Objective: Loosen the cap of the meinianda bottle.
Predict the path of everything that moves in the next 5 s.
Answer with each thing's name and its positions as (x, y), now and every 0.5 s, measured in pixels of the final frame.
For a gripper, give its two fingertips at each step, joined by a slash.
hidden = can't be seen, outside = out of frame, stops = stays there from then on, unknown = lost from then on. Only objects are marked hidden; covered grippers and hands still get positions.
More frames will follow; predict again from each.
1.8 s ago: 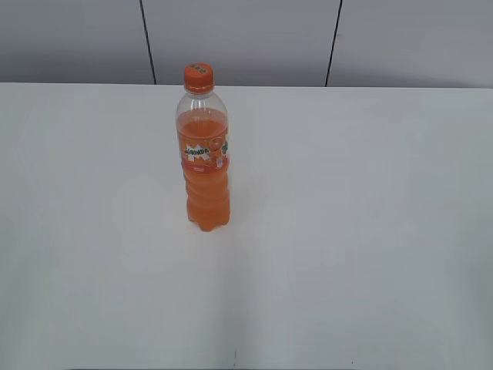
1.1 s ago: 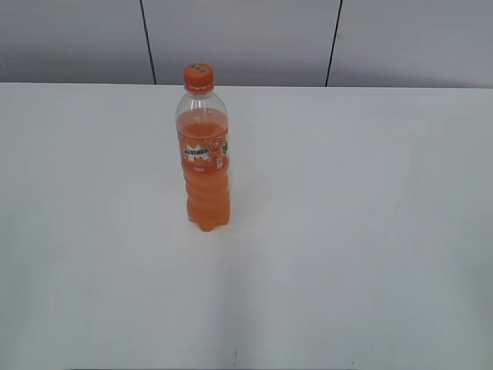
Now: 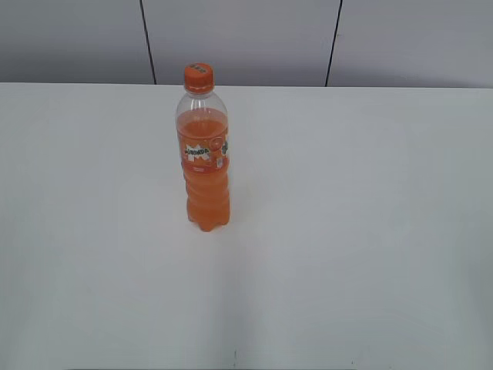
robot's left gripper: outside outside outside outside outside outside (8, 70)/(37, 75) (67, 121)/(90, 130) (128, 157)/(147, 179) (151, 166)/(168, 190) (169, 162)/(180, 188)

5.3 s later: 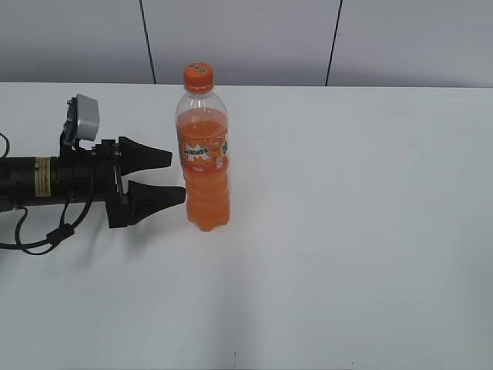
orange Mirinda soda bottle: (203, 150) (203, 150) (203, 150) (203, 149) (203, 148) (204, 150) (207, 152) (212, 155) stops
orange bottle cap: (199, 77) (199, 77) (199, 77) (198, 74) (197, 71) (199, 74) (202, 78) (209, 82) stops
robot's left gripper: (176, 164)/(183, 190) (204, 156)/(209, 185) (219, 166)/(224, 193) (220, 166)/(223, 185) (220, 166)/(223, 184) (220, 166)/(223, 185) (221, 168)/(224, 187) (230, 172)/(233, 194) stops
robot's right gripper: outside outside outside outside outside outside outside outside outside outside (431, 11)/(460, 6)

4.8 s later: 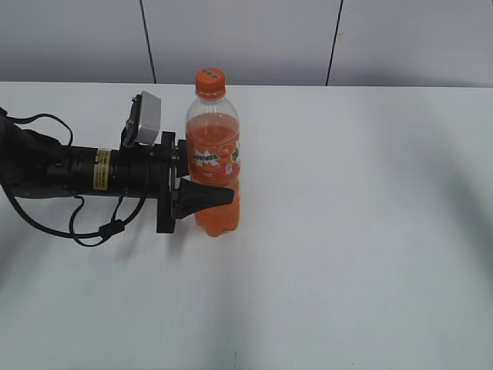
robot's left gripper: (230, 172)/(233, 193) (230, 172)/(233, 193) (231, 172)/(233, 194) (231, 172)/(233, 194) (231, 172)/(233, 194) (231, 172)/(233, 194) (231, 172)/(233, 194) (231, 176)/(232, 198) (231, 177)/(232, 199) (232, 181)/(231, 204) (232, 181)/(231, 204)
robot's right gripper: (489, 5)/outside (339, 4)/outside (232, 40)/(260, 29) (194, 63)/(224, 49) (199, 76)/(229, 62) (199, 89)/(227, 75) (204, 89)/(220, 77) (215, 91)/(209, 71) (216, 89)/(209, 70) (212, 74)/(209, 28) (180, 43)/(233, 36)

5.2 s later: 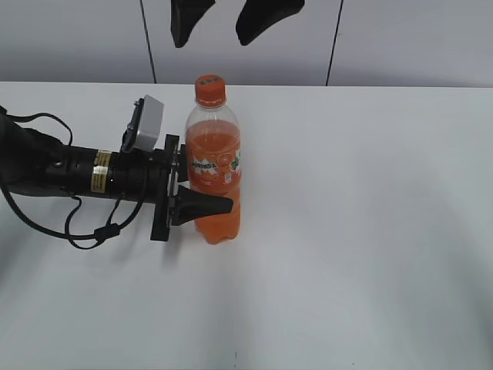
robot's right gripper: (183, 40)/(237, 39) (191, 82)/(233, 78) (195, 94)/(233, 88) (198, 97)/(221, 90) (209, 106)/(211, 86) (218, 105)/(208, 84) (220, 109)/(210, 76) (208, 62)/(213, 25) (193, 35)/(239, 34) (193, 72)/(235, 69) (195, 90)/(235, 85)

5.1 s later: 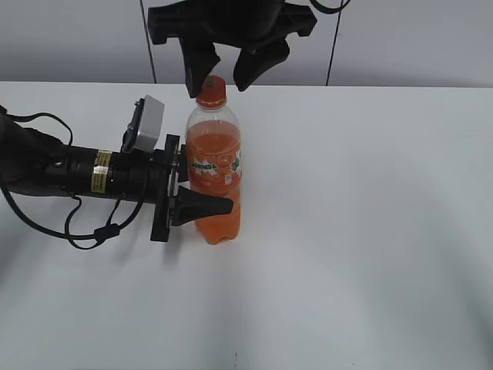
robot's right gripper: (195, 90)/(235, 85) (201, 89)/(225, 86) (206, 97)/(215, 80) (215, 100)/(207, 79) (217, 103)/(208, 74) (194, 62)/(193, 26) (186, 32)/(227, 29) (191, 59)/(231, 56) (192, 90)/(230, 86) (200, 90)/(223, 86) (212, 97)/(211, 77)

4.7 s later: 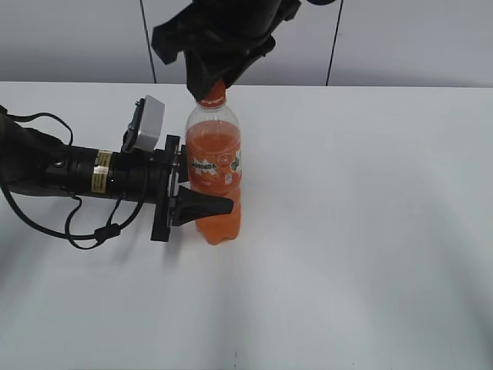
robot's right gripper: (201, 93)/(220, 83) (214, 98)/(207, 77) (213, 104)/(198, 74) (192, 64)/(202, 27) (193, 42)/(240, 39) (189, 83)/(232, 78) (196, 93)/(222, 90) (208, 103)/(209, 83) (212, 106)/(201, 84) (197, 96)/(184, 51) (181, 32)/(232, 30)

